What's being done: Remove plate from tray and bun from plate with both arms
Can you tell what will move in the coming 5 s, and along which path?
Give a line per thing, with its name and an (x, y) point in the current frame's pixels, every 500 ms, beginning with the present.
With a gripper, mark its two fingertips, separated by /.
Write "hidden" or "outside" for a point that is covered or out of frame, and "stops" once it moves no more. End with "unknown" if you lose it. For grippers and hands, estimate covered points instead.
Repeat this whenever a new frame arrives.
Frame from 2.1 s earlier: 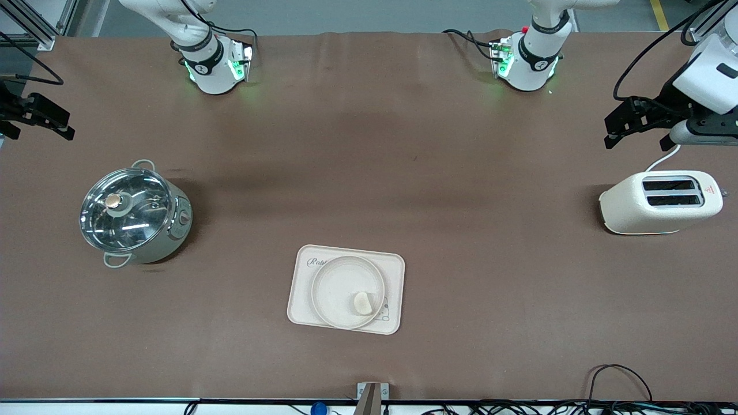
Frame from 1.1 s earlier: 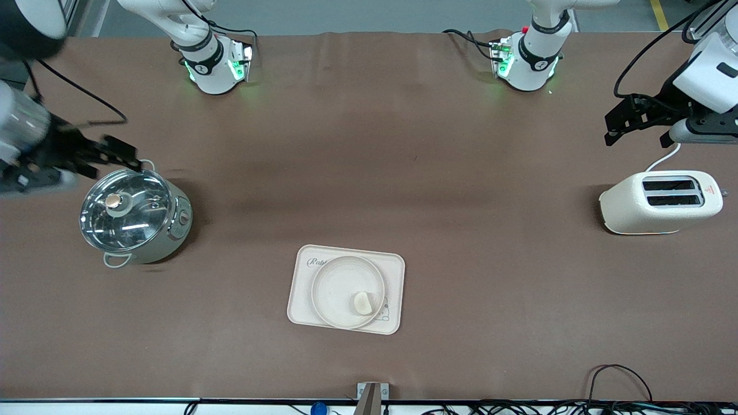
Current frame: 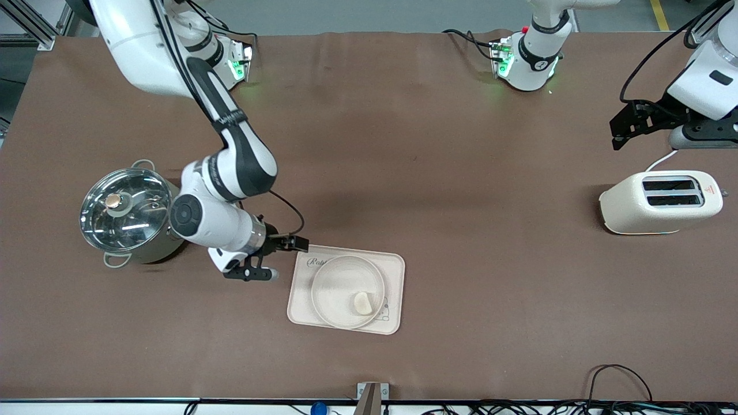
round cream plate: (348, 292) (348, 292) (348, 292) (348, 291) (350, 284) (357, 263) (357, 223) (360, 204) (366, 201) stops
small pale bun: (363, 303) (363, 303) (363, 303) (364, 302) (366, 294) (373, 272) (373, 231) (376, 211) stops
robot's left gripper: (617, 146)/(671, 146) (617, 147)/(672, 147) (616, 147)/(670, 147) (613, 146)/(666, 147) (612, 146)/(665, 147) (613, 147)/(665, 147) (613, 147)/(665, 148) (612, 146)/(665, 147) (579, 153)/(626, 155) (433, 207)/(468, 197) (364, 226)/(391, 212)
robot's right gripper: (276, 250)/(306, 250) (303, 276)/(328, 279) (308, 286)/(320, 286) (309, 287)/(320, 287) (315, 291)/(316, 291) (324, 267)/(325, 267) (324, 225)/(325, 225) (327, 208)/(328, 208) (325, 196)/(340, 193) (244, 203)/(270, 200) (117, 203)/(155, 201)

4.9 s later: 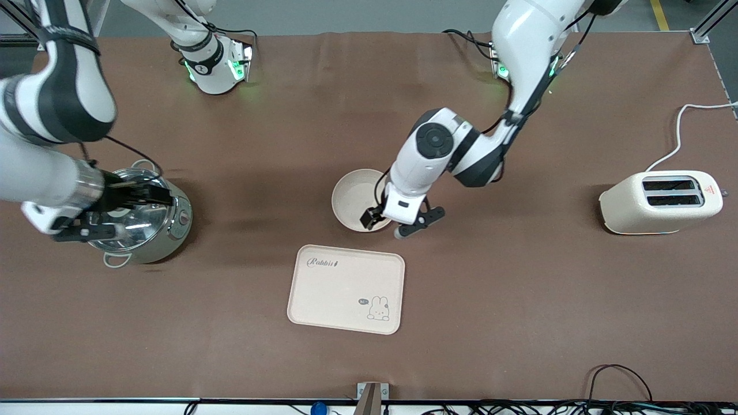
small pale bun: (381, 209) hidden hidden hidden hidden (506, 255) (513, 259) (523, 264) (528, 267) stops
robot's left gripper: (368, 226)/(395, 212) (365, 224)/(391, 212) (364, 215)/(381, 206) (374, 207)/(377, 205) (458, 228)/(460, 227) (506, 248)/(509, 248) (504, 255)/(528, 255) (512, 255)/(545, 257) (516, 258)/(551, 260) (572, 209)/(619, 212) (647, 148)/(701, 153)
robot's right gripper: (132, 204)/(168, 202) (49, 176)/(93, 178) (23, 165)/(69, 169) (35, 165)/(80, 168) stops

